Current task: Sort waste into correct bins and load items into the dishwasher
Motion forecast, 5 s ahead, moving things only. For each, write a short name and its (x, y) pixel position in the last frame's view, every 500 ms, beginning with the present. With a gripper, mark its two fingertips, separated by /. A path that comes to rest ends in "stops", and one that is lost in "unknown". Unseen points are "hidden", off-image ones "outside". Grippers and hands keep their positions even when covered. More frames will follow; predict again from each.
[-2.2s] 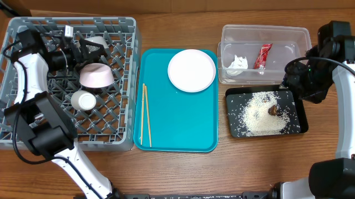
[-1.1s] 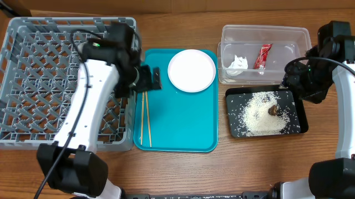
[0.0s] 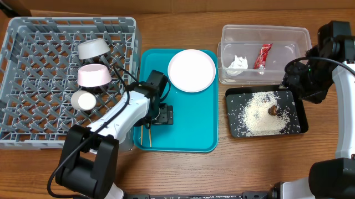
wooden chopstick: (148, 116) (150, 116) (156, 109) (144, 85) (126, 78) hidden hidden hidden hidden hidden hidden
wooden chopstick: (143, 114) (143, 114) (143, 114) (143, 114) (143, 114) (143, 114) (143, 114) (143, 114) (149, 108) (139, 92) (120, 69)
robot's left gripper: (145, 123)/(168, 121) (149, 126)/(167, 125) (158, 124)/(158, 124) (138, 85)/(138, 85) (115, 82)/(122, 82) (127, 90)/(143, 89) (143, 110)/(161, 110) (141, 123)/(158, 123) (149, 123)/(150, 123) (138, 86)/(138, 86) (117, 81)/(123, 81)

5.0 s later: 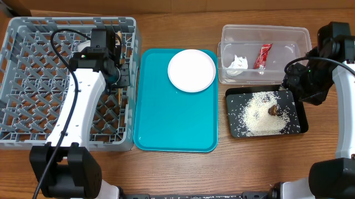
wooden chopstick: (120, 69) (126, 75) hidden hidden hidden hidden hidden hidden hidden hidden hidden
pale pink plate: (191, 71) (191, 71) (191, 71) (189, 73) (177, 79) (161, 72) (144, 51) (131, 49) (128, 56) stops
robot's left gripper: (117, 81)/(123, 81) (120, 80)/(135, 79) (175, 62)/(193, 71) (183, 87)/(197, 98) (186, 98)/(187, 99) (190, 80)/(190, 80) (161, 45)/(161, 45) (140, 45)/(141, 45) (114, 58)/(131, 47) (94, 72)/(123, 65) (89, 93)/(120, 85)
robot's right gripper: (280, 95)/(300, 103) (280, 95)/(300, 103) (280, 94)/(300, 102) (280, 94)/(300, 102) (280, 94)/(300, 102) (280, 95)/(300, 103) (280, 95)/(300, 103) (280, 95)/(301, 103) (277, 83)/(300, 92) (244, 63)/(272, 64) (251, 75)/(280, 77)

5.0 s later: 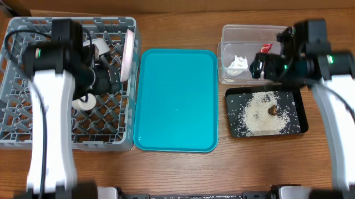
robot's left gripper: (89, 93)/(120, 85) (79, 116)/(115, 113) (83, 147)/(118, 144) (83, 149)/(118, 145) (84, 149)/(118, 145) (84, 149)/(118, 145) (84, 149)/(118, 145) (84, 149)/(118, 145) (84, 149)/(118, 145) (87, 125)/(119, 121) (88, 111)/(120, 109)
robot's right gripper: (251, 75)/(280, 77) (265, 104)/(298, 103) (265, 105)/(298, 105) (269, 100)/(303, 100) (266, 106)/(299, 104) (260, 111)/(292, 108) (253, 117)/(284, 111) stops

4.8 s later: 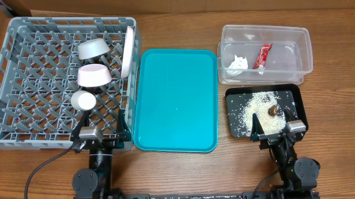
robot's left gripper: (88, 112)/(120, 110) (97, 113)/(128, 114) (101, 116)/(131, 117) stops

